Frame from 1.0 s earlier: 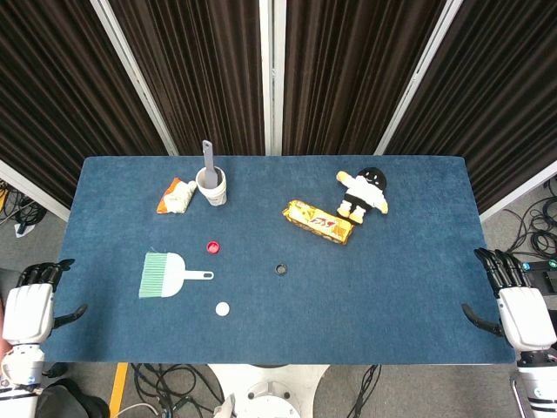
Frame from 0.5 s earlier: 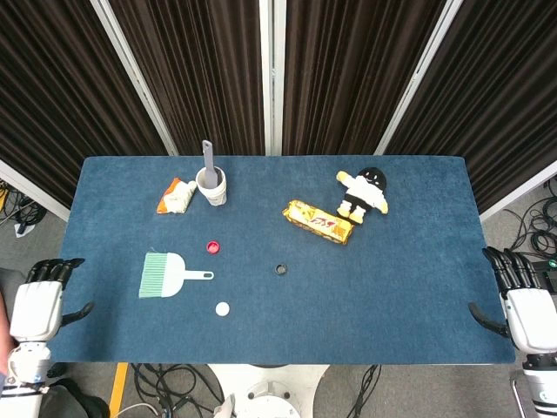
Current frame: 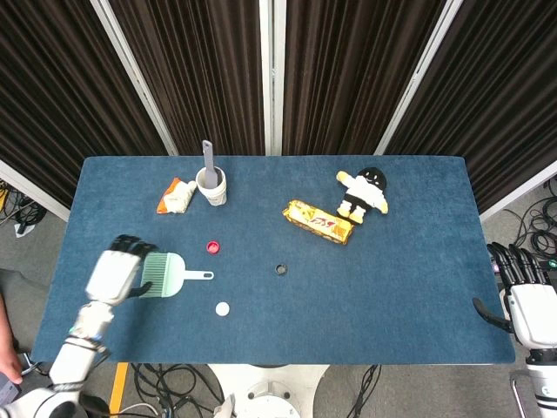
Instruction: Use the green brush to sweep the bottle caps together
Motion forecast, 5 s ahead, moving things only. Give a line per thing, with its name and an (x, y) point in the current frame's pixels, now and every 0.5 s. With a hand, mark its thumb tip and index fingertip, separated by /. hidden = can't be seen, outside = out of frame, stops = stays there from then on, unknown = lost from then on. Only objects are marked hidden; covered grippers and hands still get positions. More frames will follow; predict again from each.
green hand brush: (172, 275) (172, 275) (172, 275) (172, 275) (173, 277) (177, 271) (190, 261) (201, 241) (230, 250) (264, 263) (270, 263)
left robot hand: (151, 284)/(158, 249) (189, 278)/(198, 253) (198, 278)/(207, 258) (198, 279)/(206, 260) (198, 280)/(205, 262) (200, 273)/(207, 257) (206, 261)/(213, 244) (216, 239)/(219, 221) (244, 250)/(249, 232) (279, 262)/(283, 246) (285, 260)/(288, 243)
right robot hand: (474, 300)/(488, 246) (480, 301)/(495, 246) (483, 301)/(498, 247) (486, 302)/(502, 248) (487, 302)/(504, 249) (489, 304)/(507, 250) (492, 305)/(510, 252) (497, 309)/(515, 254) (497, 310)/(517, 254) (500, 309)/(521, 255) (494, 303)/(514, 248)

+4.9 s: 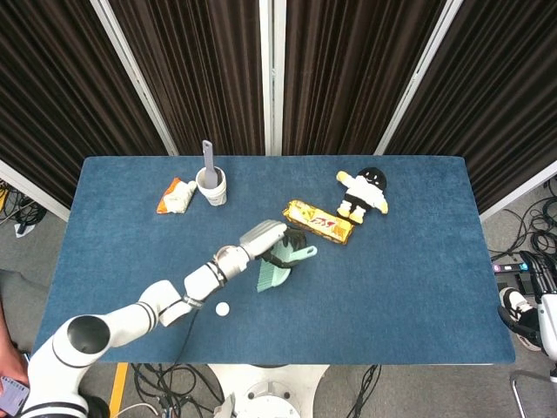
green hand brush: (281, 265) (231, 262) (209, 289) (230, 304) (260, 296) (284, 280) (278, 265) (228, 254) (195, 251) stops
white bottle cap: (222, 308) (222, 308) (222, 308) hidden hidden hidden hidden hidden (279, 280) stops
left robot hand: (296, 263)/(299, 246) (245, 255)/(245, 239) (223, 282)/(220, 264) (245, 296)/(242, 279) (275, 292)/(274, 274) (301, 278)/(302, 261) (295, 263)/(297, 247) (246, 257)/(252, 239) (202, 257)/(208, 234) (140, 264)/(137, 226) (103, 268)/(94, 221)
right robot hand: (500, 307)/(521, 253) (478, 290)/(489, 235) (474, 289)/(484, 234) (478, 292)/(489, 237) (483, 295)/(496, 239) (488, 296)/(503, 241) (489, 298)/(505, 242) (485, 297)/(499, 241) (482, 297)/(495, 243) (476, 300)/(488, 246) (473, 301)/(483, 248)

